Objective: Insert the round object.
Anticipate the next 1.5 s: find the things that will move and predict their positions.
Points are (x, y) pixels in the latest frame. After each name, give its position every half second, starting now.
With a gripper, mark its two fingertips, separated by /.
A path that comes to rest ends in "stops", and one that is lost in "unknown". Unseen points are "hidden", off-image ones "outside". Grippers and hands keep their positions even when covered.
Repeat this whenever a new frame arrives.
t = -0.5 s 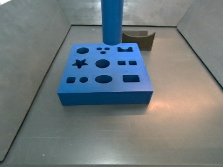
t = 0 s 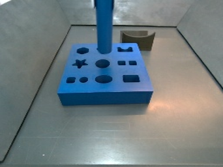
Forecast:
blue cylindrical peg: (105, 20) (104, 26) (101, 35) (101, 35)
robot gripper: (94, 8)/(115, 8) (92, 17)/(113, 18) (90, 26)/(111, 26) (90, 27)/(111, 28)

